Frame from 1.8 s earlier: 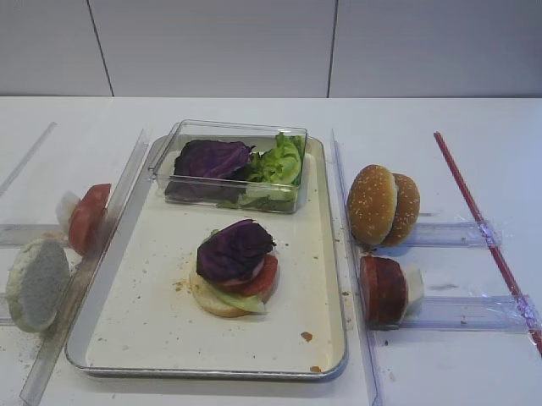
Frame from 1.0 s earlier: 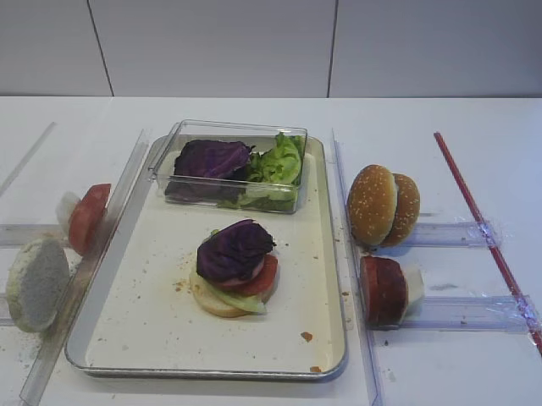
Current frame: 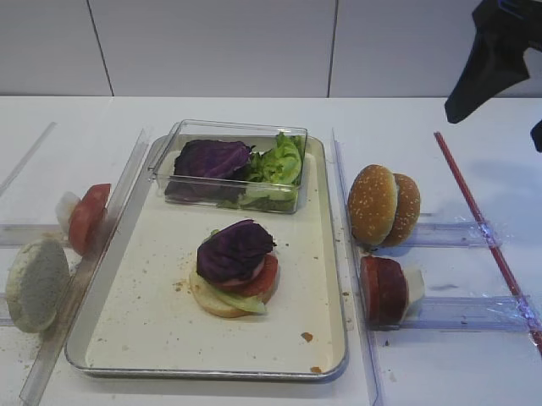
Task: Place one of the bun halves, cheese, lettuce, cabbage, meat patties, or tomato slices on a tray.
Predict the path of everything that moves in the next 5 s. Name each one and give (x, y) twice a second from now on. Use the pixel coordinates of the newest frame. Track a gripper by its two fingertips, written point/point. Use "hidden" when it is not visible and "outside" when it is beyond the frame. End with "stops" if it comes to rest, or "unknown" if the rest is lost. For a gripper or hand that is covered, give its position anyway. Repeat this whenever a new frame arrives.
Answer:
sesame bun top: (373, 206) (373, 206) (373, 206) (373, 206) (373, 206) (370, 207) (366, 206) (361, 202) (348, 183) (327, 173) (301, 173)
sesame bun top with torn crust: (396, 210) (396, 210) (396, 210) (398, 210) (399, 211) (397, 211) (397, 211) (396, 210) (384, 209) (379, 209) (379, 209)
robot's right gripper: (460, 122)/(524, 143) (370, 151)/(427, 166) (347, 176)/(402, 186) (336, 175)/(389, 187) (327, 186)/(378, 198) (317, 211)/(360, 219) (339, 221)/(353, 222) (338, 212)/(351, 214) (326, 182)/(338, 184) (298, 172)/(310, 176) (279, 169)/(289, 173)

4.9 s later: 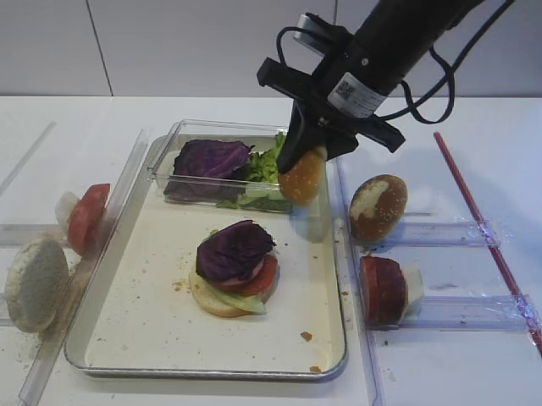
sesame bun top: (304, 172) (282, 182) (260, 192) (241, 204) (230, 226) (227, 238) (230, 245) stops
robot's right gripper: (280, 168)/(290, 173) (243, 167)/(250, 173) (223, 185)/(228, 192) (219, 196)/(224, 203) (204, 219)/(208, 225) (206, 229)/(212, 238) (200, 227)/(218, 252) (206, 222)/(225, 249) (214, 226)/(236, 251) (227, 235)/(252, 256) (242, 246)/(269, 265)

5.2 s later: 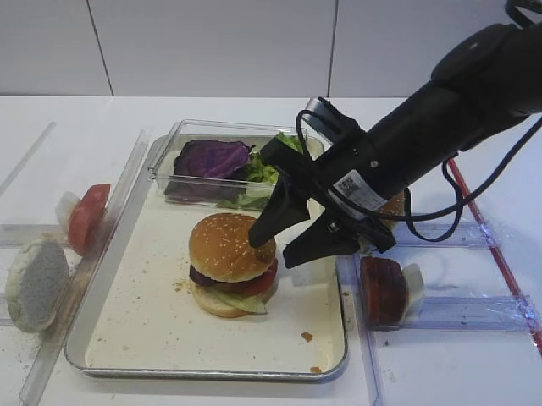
robot's right gripper: (249, 246)/(277, 264) (280, 218)/(312, 229) (344, 172)/(379, 175) (403, 153)/(440, 155) (533, 143)/outside outside outside outside outside outside outside

